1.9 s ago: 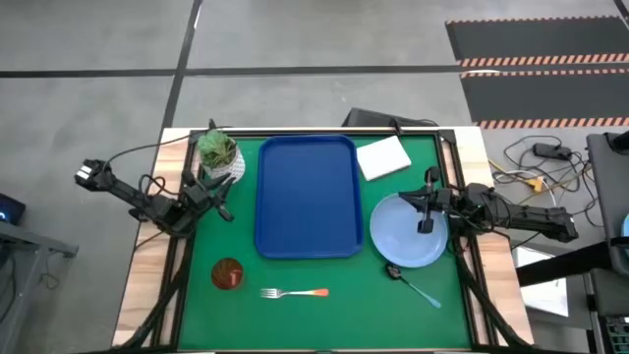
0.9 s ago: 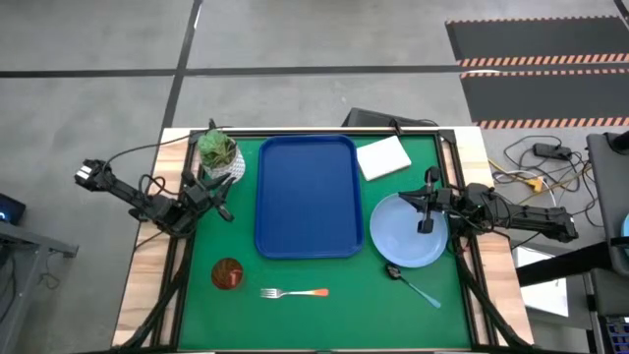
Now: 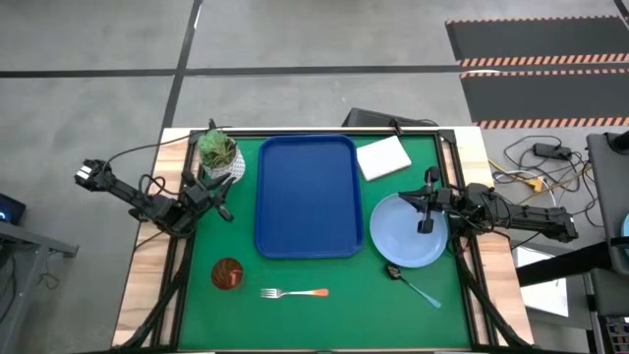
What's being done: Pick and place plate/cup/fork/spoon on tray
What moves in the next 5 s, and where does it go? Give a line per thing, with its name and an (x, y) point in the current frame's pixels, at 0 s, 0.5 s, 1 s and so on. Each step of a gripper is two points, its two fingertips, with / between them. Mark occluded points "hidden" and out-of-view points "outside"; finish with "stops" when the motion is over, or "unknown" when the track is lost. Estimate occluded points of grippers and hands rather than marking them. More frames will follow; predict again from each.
left gripper: (230, 173)/(236, 178) (230, 173)/(236, 178) (230, 173)/(236, 178) (230, 173)/(236, 178) (230, 173)/(236, 178) (231, 174)/(234, 178) (239, 173)/(242, 177) (246, 195)/(246, 201) (251, 234)/(245, 244) (249, 264)/(236, 276) (241, 271)/(222, 284)
right gripper: (398, 196)/(398, 193) (398, 196)/(398, 193) (399, 193)/(399, 189) (403, 180)/(404, 176) (403, 179)/(404, 176) (412, 174)/(413, 171) (431, 172)/(433, 169) (446, 170)/(448, 167) (453, 167)/(456, 164) (458, 165)/(461, 162) (458, 165)/(461, 162)

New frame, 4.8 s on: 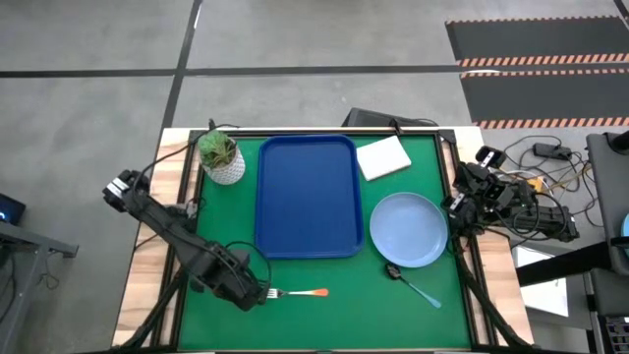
red translucent cup: hidden hidden hidden (224, 289) (242, 260) (259, 235) (266, 226) (270, 220) (270, 220) hidden (270, 220)
left gripper: (242, 273)/(224, 285) (239, 267)/(218, 281) (237, 269)/(218, 282) (236, 277)/(217, 289) (251, 252)/(237, 270) (265, 227)/(256, 248) (271, 217)/(264, 239) (276, 209)/(269, 234) (285, 214)/(279, 238) (292, 216)/(288, 236) (281, 205)/(279, 224)
right gripper: (458, 165)/(461, 162) (458, 165)/(461, 162) (458, 165)/(461, 162) (458, 165)/(461, 162) (457, 165)/(460, 162) (457, 165)/(460, 162) (457, 165)/(460, 162) (457, 165)/(460, 162) (454, 173)/(457, 170) (434, 186)/(436, 181) (404, 198)/(405, 192)

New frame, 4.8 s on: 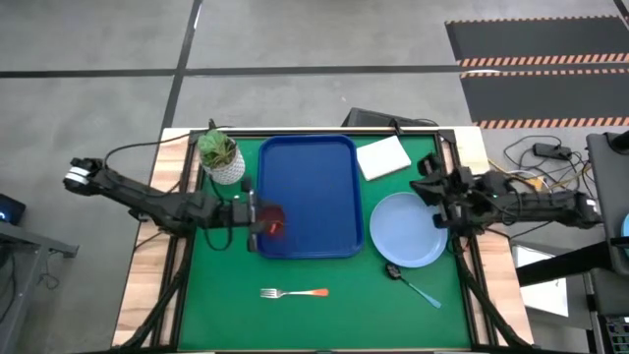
light blue plate: (409, 229) (409, 229) (409, 229) (409, 229) (409, 229) (409, 229) (409, 229) (409, 229) (409, 229) (410, 226) (402, 217)
left gripper: (282, 206)/(280, 225) (278, 204)/(277, 221) (275, 203)/(275, 217) (274, 202)/(274, 216) (274, 202)/(274, 215) (273, 200)/(273, 214) (270, 196)/(271, 209) (271, 198)/(271, 210) (271, 198)/(271, 210) (271, 198)/(271, 210) (262, 197)/(261, 209)
right gripper: (410, 186)/(411, 182) (395, 216)/(395, 208) (379, 246)/(380, 234) (374, 253)/(379, 241) (371, 254)/(382, 242) (370, 252)/(383, 242) (371, 252)/(385, 243) (374, 256)/(385, 244) (383, 261)/(393, 248) (382, 256)/(394, 245) (381, 252)/(393, 241)

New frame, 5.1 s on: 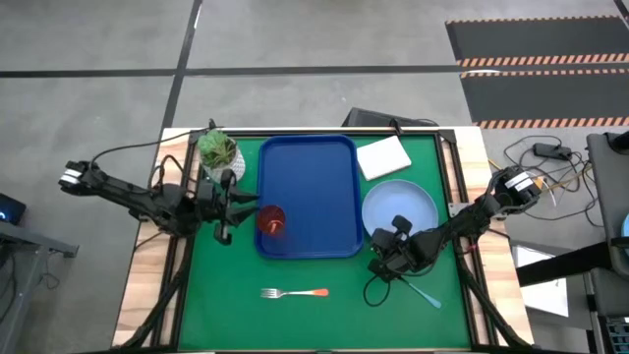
left gripper: (260, 197)/(259, 208) (268, 202)/(267, 213) (274, 205)/(273, 215) (274, 204)/(273, 214) (273, 203)/(272, 213) stops
right gripper: (381, 251)/(393, 240) (382, 252)/(393, 241) (380, 250)/(390, 239) (381, 249)/(391, 238) (383, 248)/(393, 237) (383, 245)/(393, 233) (382, 240)/(390, 226) (380, 233)/(388, 219) (381, 237)/(388, 222) (381, 243)/(388, 229) (382, 243)/(387, 234)

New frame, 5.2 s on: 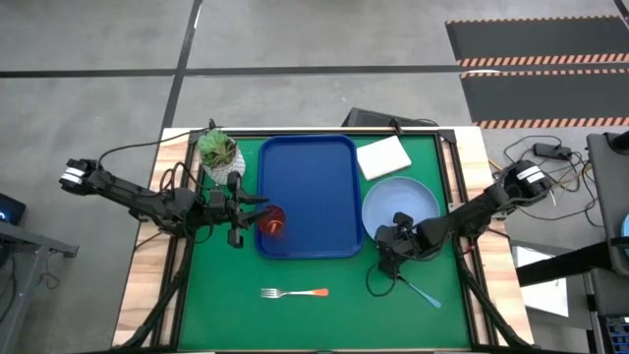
light blue plate: (401, 212) (400, 206) (370, 189) (337, 176) (311, 165) (307, 166) (303, 166) stops
left gripper: (269, 200)/(269, 211) (270, 201)/(270, 211) (266, 195)/(267, 206) (262, 193)/(262, 205) (259, 191)/(259, 204) (260, 191)/(260, 204) (260, 192)/(260, 204) (262, 192)/(262, 204) (264, 192)/(264, 205) (269, 200)/(268, 212) (276, 216)/(274, 227)
right gripper: (383, 243)/(387, 236) (384, 236)/(387, 229) (361, 220)/(363, 213) (335, 206)/(336, 200) (314, 195)/(315, 189) (312, 196)/(313, 189) (311, 197)/(312, 189) (317, 191)/(319, 180) (324, 185)/(326, 171) (331, 194)/(333, 179) (335, 225)/(336, 214)

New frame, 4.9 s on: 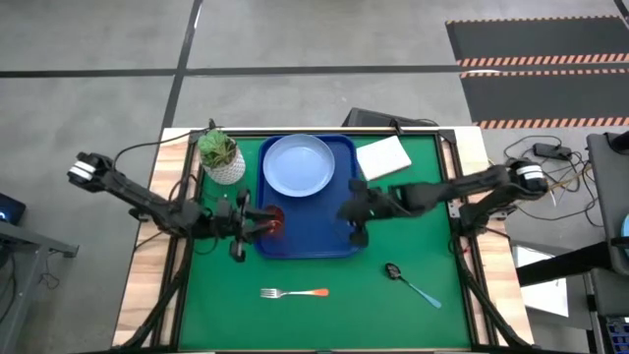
fork with orange handle: (294, 293) (294, 293) (294, 293) (294, 293) (294, 293) (296, 294) (297, 294) (299, 297) (307, 291) (321, 265) (329, 237)
right gripper: (337, 218)/(339, 207) (325, 250)/(326, 238) (313, 281)/(313, 268) (300, 300)/(299, 286) (291, 305)/(290, 290) (289, 303)/(288, 290) (288, 298)/(288, 292) (291, 299)/(291, 295) (301, 293)/(301, 289) (317, 267)/(317, 263) (325, 238)/(325, 234)

